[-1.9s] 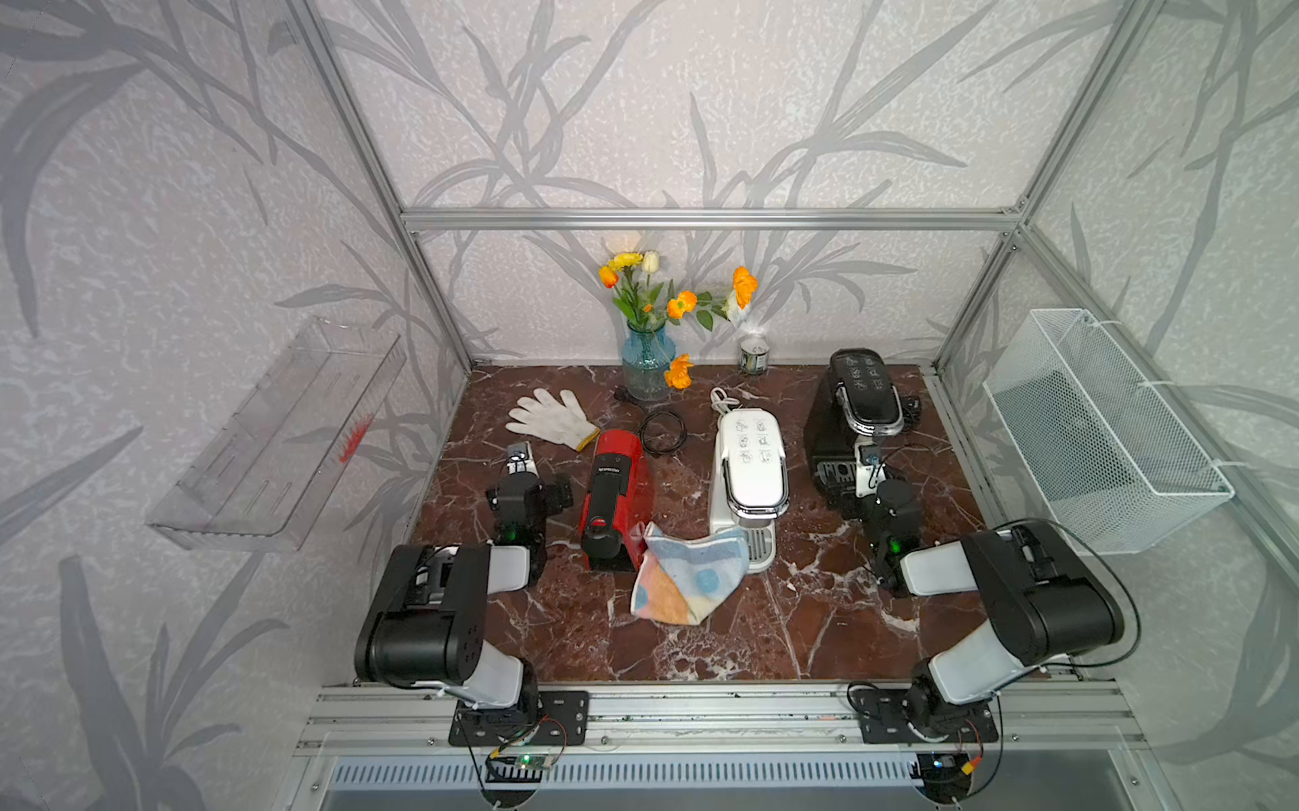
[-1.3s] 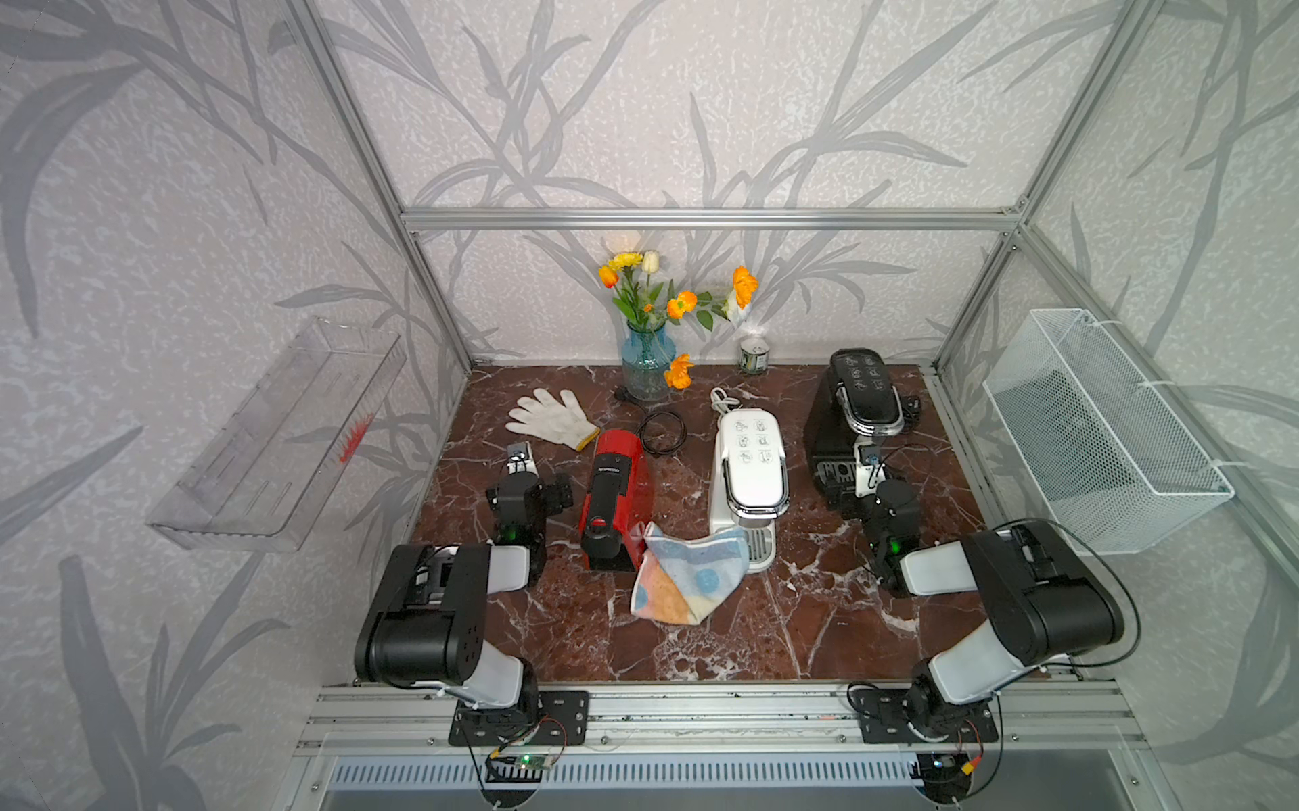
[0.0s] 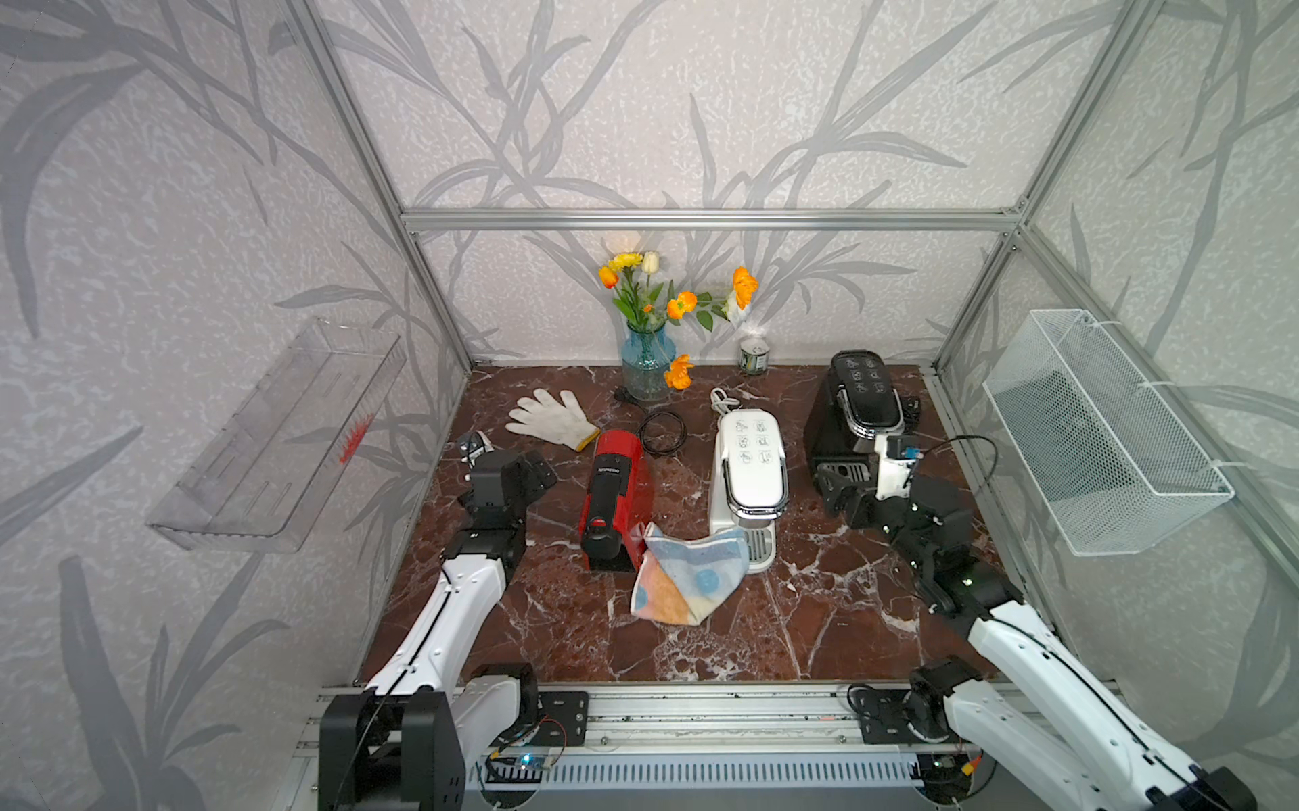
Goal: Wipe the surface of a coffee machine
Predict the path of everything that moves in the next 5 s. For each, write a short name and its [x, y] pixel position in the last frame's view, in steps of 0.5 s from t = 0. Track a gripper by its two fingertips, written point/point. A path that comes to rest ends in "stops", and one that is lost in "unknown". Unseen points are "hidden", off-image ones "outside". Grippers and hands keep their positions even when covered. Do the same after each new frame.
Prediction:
pastel multicolored cloth: [686, 574] [686, 574] [686, 574] [680, 566] [673, 559] [643, 512] [616, 488] [648, 460] [658, 467] [672, 541] [700, 610]
left gripper: [483, 483]/[550, 460] [522, 493]/[564, 487] [528, 499]/[568, 501] [529, 499]/[569, 503] [530, 499]/[570, 504] [533, 497]/[574, 506] [534, 498]/[573, 505] [529, 499]/[571, 500] [528, 494]/[572, 491] stops
right gripper: [824, 507]/[863, 478] [747, 657]/[733, 622] [678, 649]/[660, 616] [675, 616]/[663, 594] [672, 582]/[667, 572] [652, 514]/[650, 508] [615, 474]/[613, 468] [643, 442]/[641, 436] [658, 452]/[656, 446] [676, 523]/[674, 517] [688, 592]/[686, 584]

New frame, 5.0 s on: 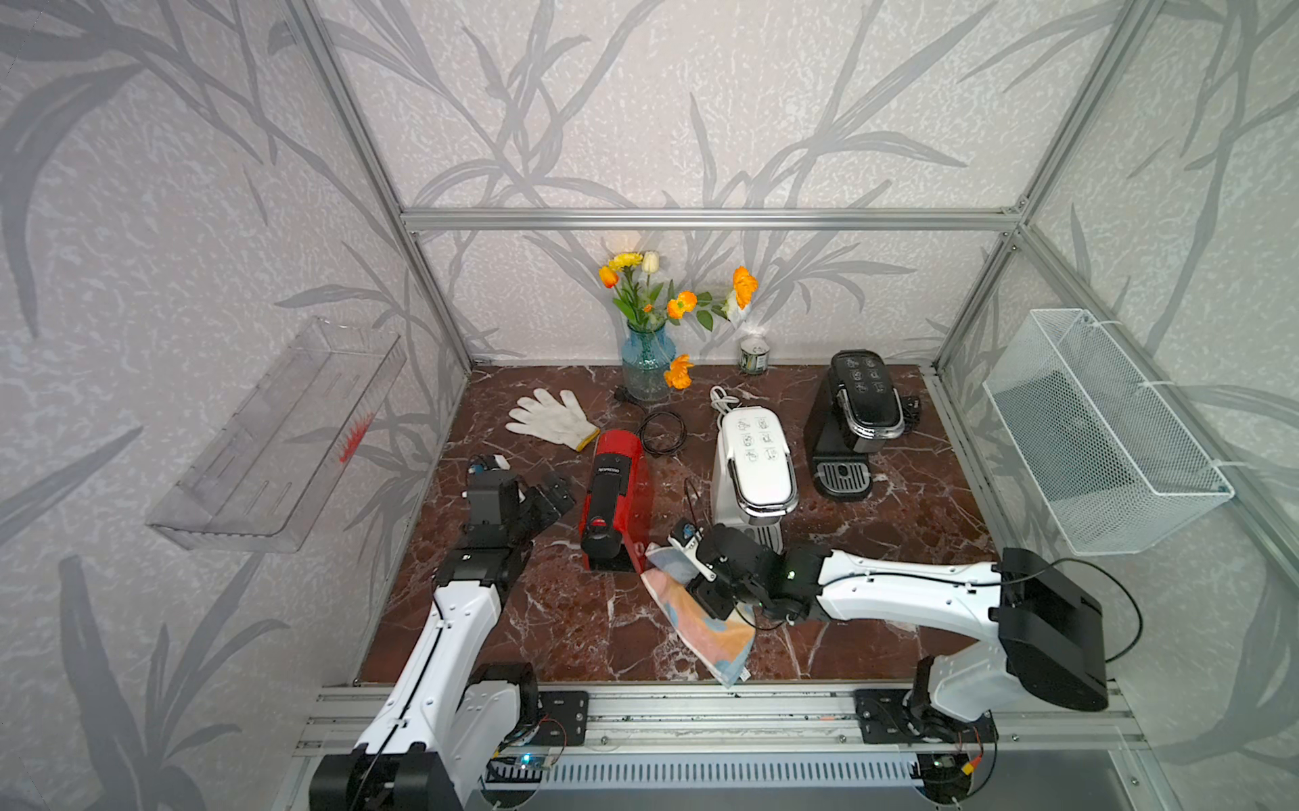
pastel multicolored cloth: [700, 610] [700, 614] [687, 603] [674, 592] [623, 497] [619, 450] [649, 474] [658, 529] [652, 527] [637, 519] [621, 485]
red coffee machine: [615, 499] [615, 499] [615, 499] [615, 499] [615, 499] [615, 499] [615, 499] [615, 499] [603, 497] [587, 493] [587, 493]
right gripper: [688, 592]/[686, 584] [704, 647]/[682, 618] [691, 623]/[678, 605] [678, 600]/[674, 592] [619, 501]/[617, 495] [623, 460]/[621, 454] [645, 491]/[643, 485] [641, 531]/[639, 525] [633, 525]/[631, 519] [617, 517]/[615, 511] [611, 489]/[609, 483]

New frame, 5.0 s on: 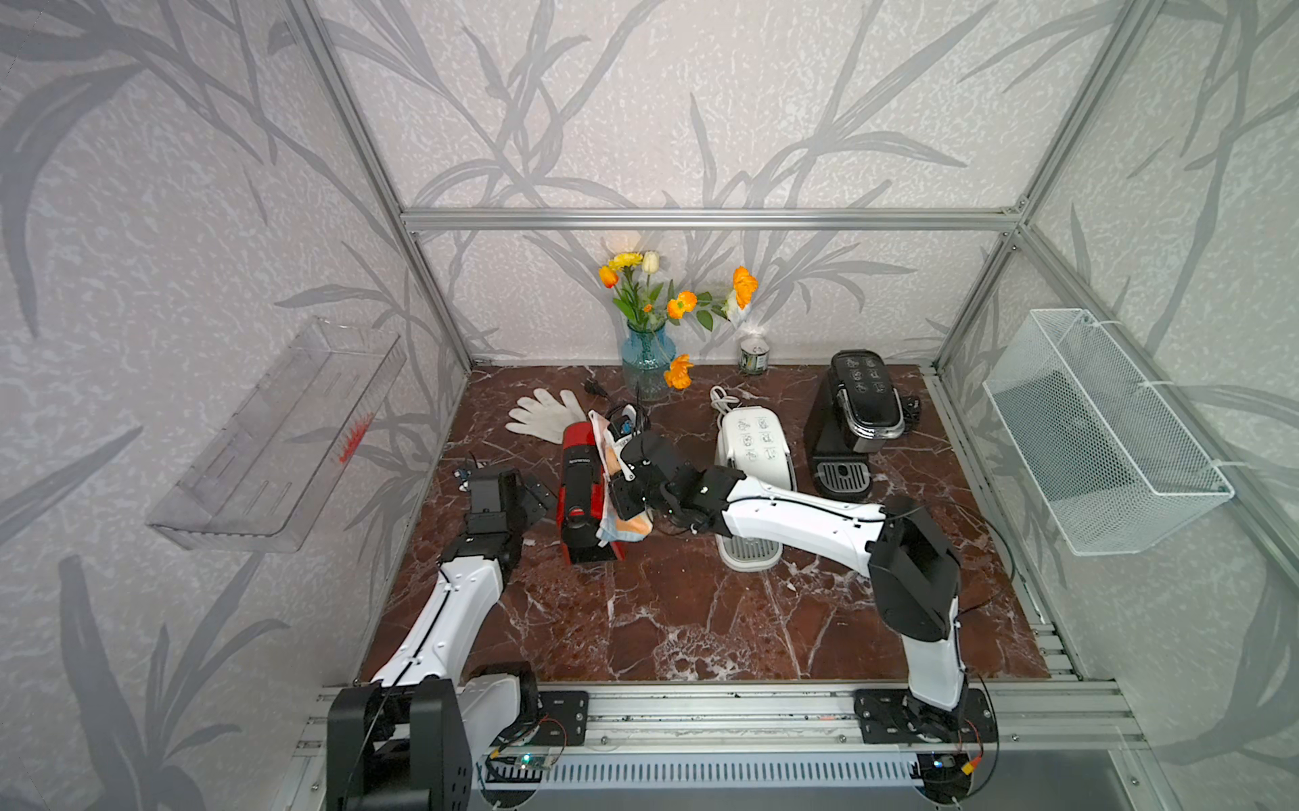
pastel multicolored cloth: [621, 485] [629, 483] [638, 517] [631, 496] [629, 481] [637, 516] [638, 518] [636, 509] [635, 514] [649, 506] [669, 481]
left gripper: [522, 493]/[558, 501] [527, 491]/[563, 501] [528, 492]/[564, 502] [528, 493]/[564, 503] [528, 494]/[564, 504] [528, 496]/[564, 506] [525, 498]/[563, 508] [523, 500]/[561, 509] [530, 493]/[563, 494] [570, 480]/[587, 463] [630, 468]/[636, 438]
right gripper: [611, 489]/[609, 483] [616, 485]/[614, 479] [625, 511]/[623, 504] [619, 489]/[617, 483] [617, 478]/[615, 472] [625, 507]/[623, 501] [626, 508]/[624, 502] [624, 500]/[622, 494] [622, 507]/[620, 501] [636, 501]/[634, 496] [659, 476]/[658, 472]

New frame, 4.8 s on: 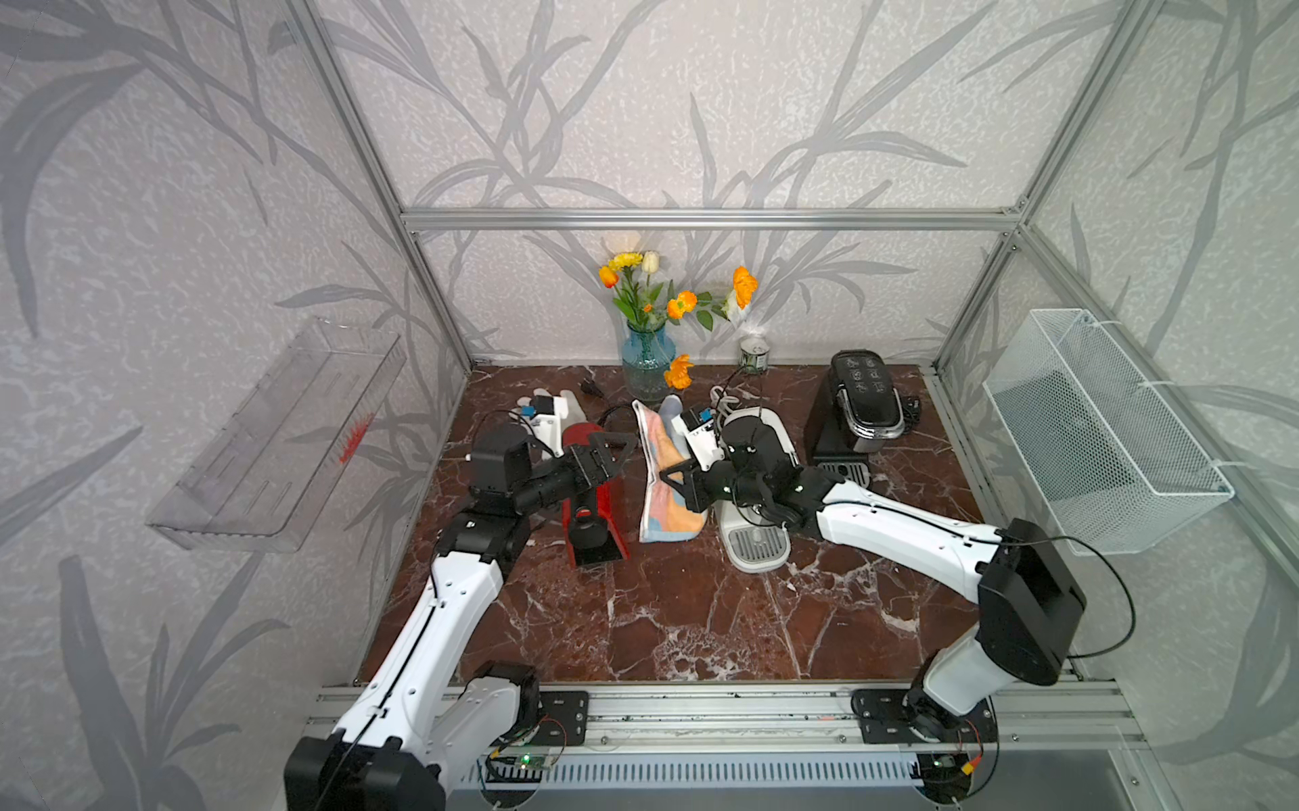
pastel multicolored cloth: [670, 481] [668, 481] [668, 482] [668, 479] [645, 478] [606, 482] [568, 485] [552, 500] [551, 523] [550, 545] [546, 530]
left gripper: [617, 472]/[617, 440] [650, 461]/[665, 434] [667, 453]/[685, 433] [677, 444]/[686, 435] [659, 440]/[663, 436] [620, 439]/[625, 436] [582, 438]/[587, 436] [565, 453]/[571, 451] [564, 477]/[570, 475] [562, 502]/[569, 500] [559, 487]/[565, 485]
right gripper: [660, 476]/[658, 472] [658, 476]/[658, 472] [658, 478]/[658, 474] [665, 486]/[659, 473] [669, 496]/[658, 477] [669, 506]/[654, 485] [668, 515]/[651, 493] [668, 528]/[649, 506] [669, 542]/[648, 521] [670, 557]/[648, 536] [670, 560]/[647, 539]

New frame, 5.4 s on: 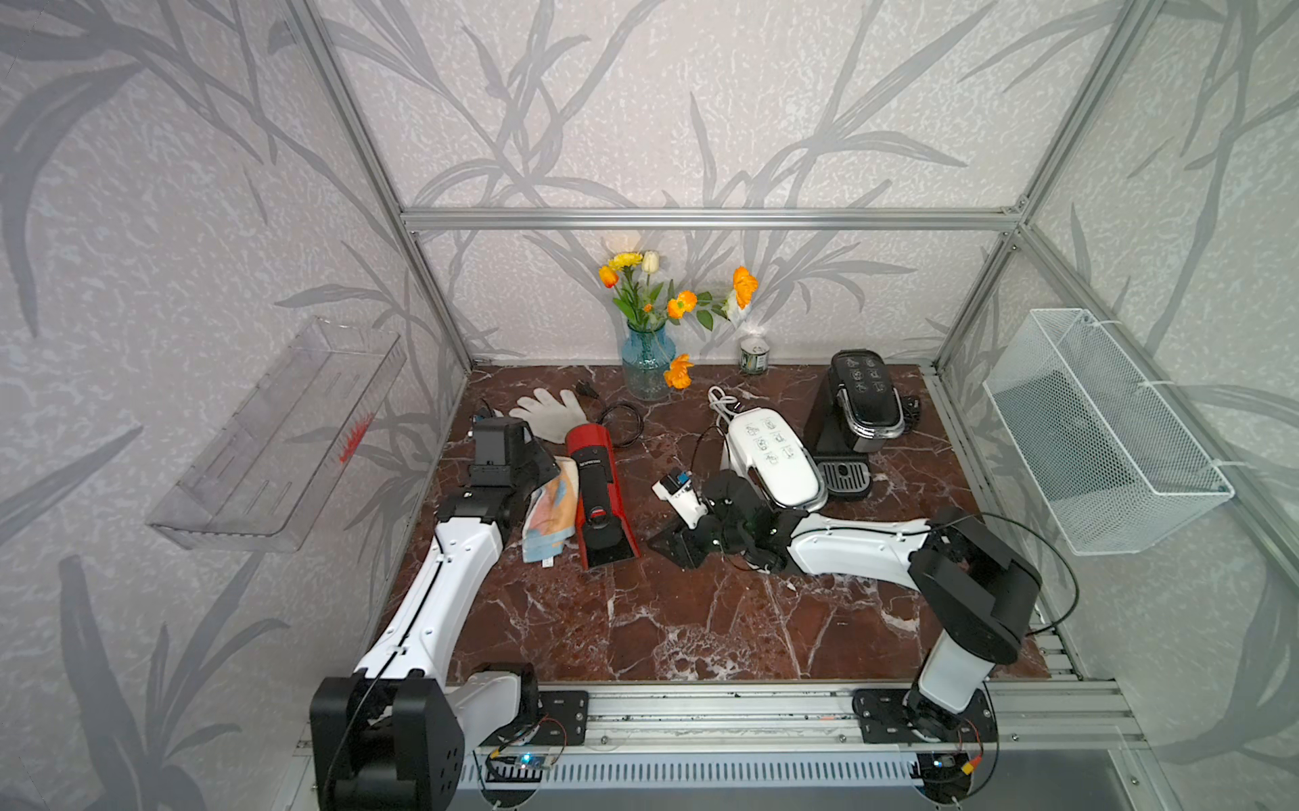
pastel multicolored cloth: [548, 507] [550, 547] [546, 521] [548, 525] [552, 558] [548, 502] [546, 513] [544, 505] [544, 449] [563, 430] [560, 440]
left gripper: [554, 464]/[560, 462] [560, 505]/[566, 503] [552, 481]/[558, 478] [558, 485]/[564, 483] [564, 515]/[570, 513] [553, 462]/[559, 460] [558, 472]/[564, 470] [556, 465]/[562, 463] [558, 416]/[564, 414] [589, 404]/[591, 400] [589, 416]/[591, 412]

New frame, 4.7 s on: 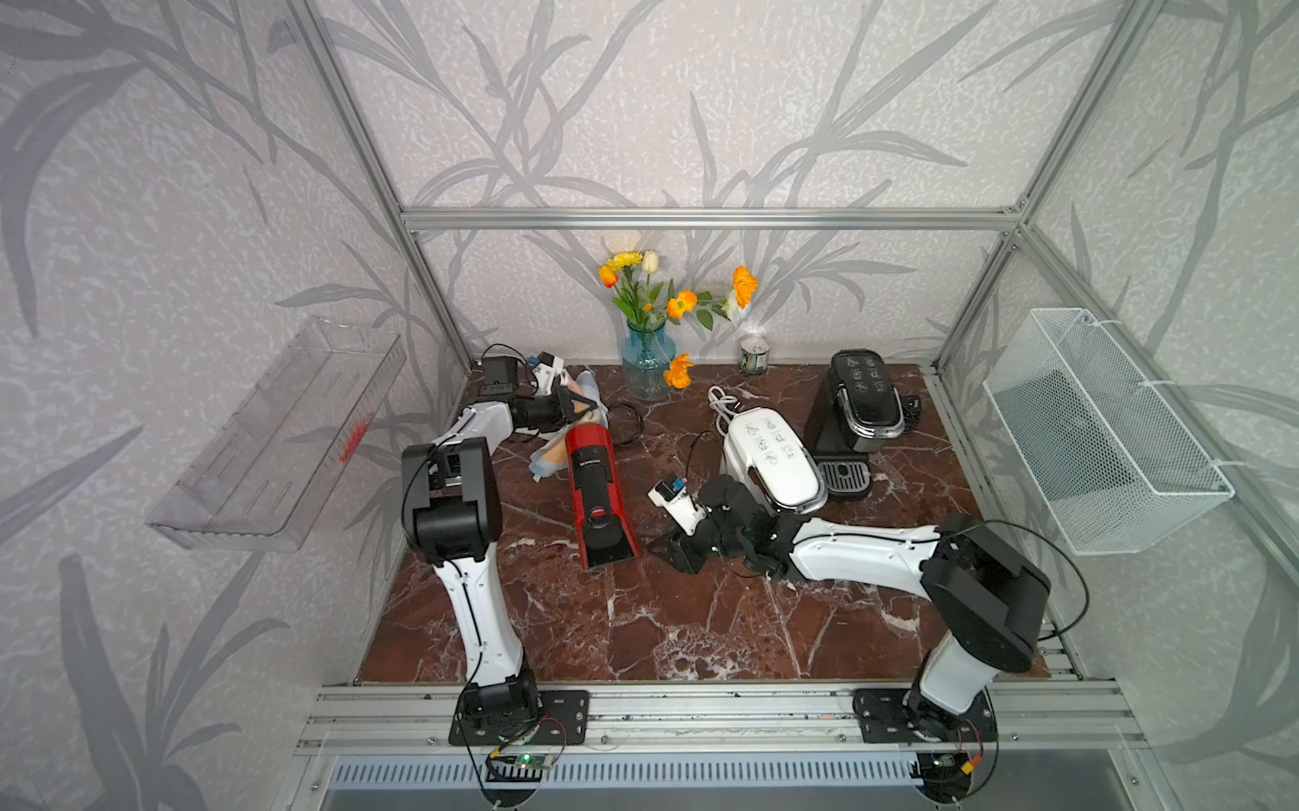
pastel multicolored cloth: [566, 428] [556, 448] [560, 443] [559, 435] [554, 437] [551, 452] [553, 459] [574, 456] [614, 471] [628, 472] [648, 469]
left gripper: [595, 405]/[597, 401] [585, 424]/[587, 420] [589, 422]/[591, 418] [585, 414]/[587, 410] [577, 414]/[579, 410] [566, 422]/[568, 418] [559, 419]/[561, 415] [585, 412]/[587, 408] [630, 431]/[632, 427] [643, 432]/[645, 428] [659, 422]/[661, 418]
right gripper: [668, 566]/[645, 545] [668, 566]/[645, 545] [668, 567]/[645, 547] [668, 569]/[645, 549] [668, 570]/[645, 549] [668, 570]/[645, 549] [667, 567]/[645, 546] [656, 541]/[635, 519] [656, 524]/[658, 494] [640, 508]/[635, 493] [655, 488]/[652, 481]

